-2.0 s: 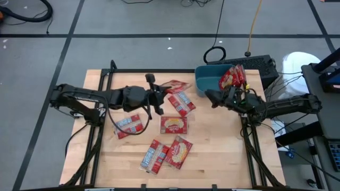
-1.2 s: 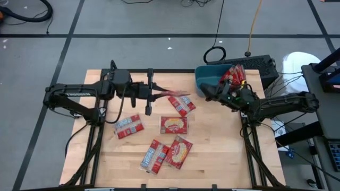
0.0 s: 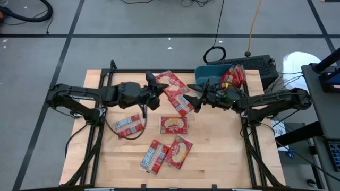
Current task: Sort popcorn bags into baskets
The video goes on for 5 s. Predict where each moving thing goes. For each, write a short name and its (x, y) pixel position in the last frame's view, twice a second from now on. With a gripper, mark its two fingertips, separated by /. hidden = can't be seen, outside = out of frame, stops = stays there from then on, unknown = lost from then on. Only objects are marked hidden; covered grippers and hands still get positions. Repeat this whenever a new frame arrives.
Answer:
red popcorn bag: (172, 84) (175, 87) (176, 89) (176, 87) (179, 79) (192, 66) (186, 79) (175, 93) (175, 94) (176, 92) (176, 76)
robot's left gripper: (169, 85)/(168, 86) (173, 88)/(173, 89) (174, 89)/(173, 90) (174, 89)/(174, 90) (166, 79)/(169, 88) (141, 65)/(147, 70) (139, 73)/(142, 74) (155, 87)/(158, 88) (169, 91)/(170, 93) (169, 92)/(169, 92) (169, 76)/(169, 76)
robot's right gripper: (187, 86)/(183, 96) (185, 84)/(182, 92) (182, 90)/(181, 94) (182, 93)/(182, 93) (185, 84)/(185, 84) (202, 73)/(202, 73) (195, 84)/(195, 84) (186, 96)/(186, 96) (186, 96)/(186, 96) (186, 93)/(186, 93) (189, 82)/(189, 82)

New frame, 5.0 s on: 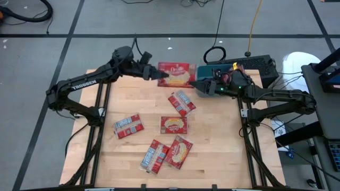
red popcorn bag: (176, 75) (177, 77) (181, 82) (180, 84) (192, 77) (204, 70) (214, 66) (220, 68) (225, 72) (226, 78) (226, 81)
robot's left gripper: (169, 76)/(169, 76) (169, 77)/(169, 77) (172, 81)/(172, 81) (172, 84)/(172, 84) (165, 74)/(166, 75) (161, 70)/(163, 72) stops
robot's right gripper: (190, 82)/(189, 81) (190, 77)/(190, 77) (187, 81)/(187, 81) (187, 82)/(187, 82) (195, 80)/(195, 80) (211, 67)/(211, 67) (218, 62)/(219, 62) (221, 58)/(221, 58) (226, 64)/(227, 64) (229, 71)/(231, 71) (228, 75)/(228, 75)

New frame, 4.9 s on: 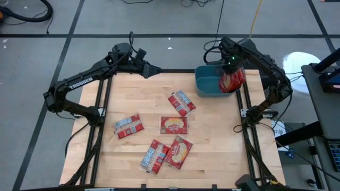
red popcorn bag: (226, 81) (225, 81) (224, 81) (224, 82) (224, 82) (224, 83) (224, 83) (218, 84) (212, 85) stops
robot's left gripper: (161, 69)/(163, 71) (161, 69)/(163, 71) (161, 69)/(163, 71) (161, 69)/(163, 71) (161, 69)/(163, 71) (161, 69)/(163, 71) (161, 69)/(163, 71) (161, 69)/(163, 71) (156, 78)/(159, 81) (149, 89)/(153, 93) (149, 102)/(153, 107)
robot's right gripper: (228, 75)/(229, 75) (226, 73)/(226, 73) (224, 76)/(224, 76) (224, 76)/(224, 76) (224, 77)/(224, 76) (225, 78)/(225, 78) (225, 77)/(228, 76) (222, 71)/(230, 68) (211, 64)/(218, 61) (195, 74)/(201, 70) (189, 88)/(195, 84)

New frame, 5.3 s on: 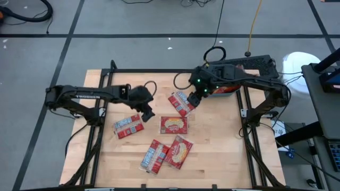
red popcorn bag: (174, 125) (174, 125) (174, 125) (175, 125) (177, 125) (180, 124) stops
robot's left gripper: (152, 109)/(154, 115) (157, 116)/(158, 128) (160, 127)/(163, 137) (158, 128)/(161, 137) (161, 130)/(162, 132) (166, 128)/(166, 128) (170, 127)/(170, 127) (172, 128)/(172, 128) (174, 126)/(174, 126) (177, 126)/(177, 126) (180, 131)/(183, 133)
robot's right gripper: (189, 100)/(194, 95) (190, 110)/(194, 104) (203, 106)/(207, 99) (211, 100)/(214, 93) (210, 100)/(214, 93) (210, 103)/(214, 97) (195, 125)/(196, 118) (190, 136)/(190, 125) (184, 133)/(184, 124) (184, 129)/(184, 127) (187, 126)/(187, 125)

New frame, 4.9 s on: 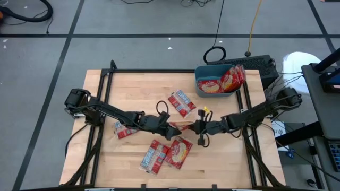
red popcorn bag: (181, 126) (186, 125) (194, 127) (200, 125) (200, 120) (195, 116) (192, 114) (189, 110) (189, 98) (177, 91) (167, 88)
robot's left gripper: (179, 131)/(181, 133) (178, 121)/(181, 123) (176, 109)/(178, 109) (176, 105)/(179, 107) (174, 99)/(177, 107) (175, 106)/(178, 117) (179, 110)/(180, 120) (184, 114)/(185, 119) (182, 104)/(182, 106) (160, 86)/(161, 87) (154, 85)/(154, 86)
robot's right gripper: (186, 127)/(186, 126) (192, 128)/(192, 127) (203, 128)/(203, 127) (208, 124)/(208, 123) (208, 120)/(208, 119) (200, 116)/(200, 115) (197, 114)/(196, 113) (196, 112)/(195, 111) (197, 99)/(196, 96) (196, 88)/(194, 90) (191, 90)/(188, 95)

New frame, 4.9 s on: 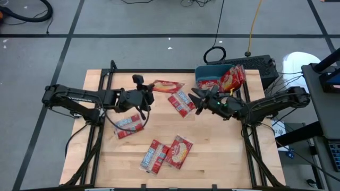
red popcorn bag: (167, 86) (168, 92) (168, 97) (169, 98) (169, 98) (170, 91) (188, 75) (207, 60) (213, 65) (219, 69) (224, 73)
robot's left gripper: (155, 85)/(155, 86) (155, 88)/(155, 89) (158, 94)/(158, 95) (158, 93)/(158, 94) (158, 94)/(158, 95) (156, 93)/(159, 100) (148, 94)/(153, 101) (151, 94)/(154, 99) (150, 90)/(154, 94) stops
robot's right gripper: (192, 89)/(189, 94) (182, 93)/(180, 99) (178, 94)/(176, 100) (176, 98)/(176, 101) (176, 98)/(176, 99) (177, 93)/(177, 93) (197, 74)/(196, 74) (219, 58)/(219, 58) (218, 55)/(218, 55) (219, 56)/(219, 56) (226, 65)/(227, 65)

